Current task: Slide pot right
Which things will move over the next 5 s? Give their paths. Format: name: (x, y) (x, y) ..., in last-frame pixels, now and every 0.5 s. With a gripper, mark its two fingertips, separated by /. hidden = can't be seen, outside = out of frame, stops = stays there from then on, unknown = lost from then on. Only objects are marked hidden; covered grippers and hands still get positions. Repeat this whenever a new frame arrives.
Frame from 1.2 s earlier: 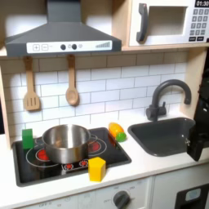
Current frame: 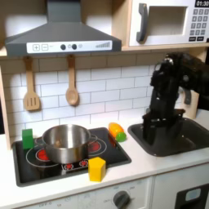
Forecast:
silver metal pot: (66, 144) (66, 144) (66, 144) (66, 144) (66, 144) (66, 144) (66, 144) (72, 144) (81, 143) (89, 142) (93, 142)
black robot gripper: (151, 144)/(173, 137) (124, 138)/(145, 132) (103, 136)/(123, 131) (86, 131)/(106, 127) (70, 132)/(90, 128) (66, 138)/(86, 135) (64, 145)/(84, 141) (69, 146)/(89, 142) (78, 146)/(98, 142) (87, 145)/(107, 141) (96, 136)/(116, 133)

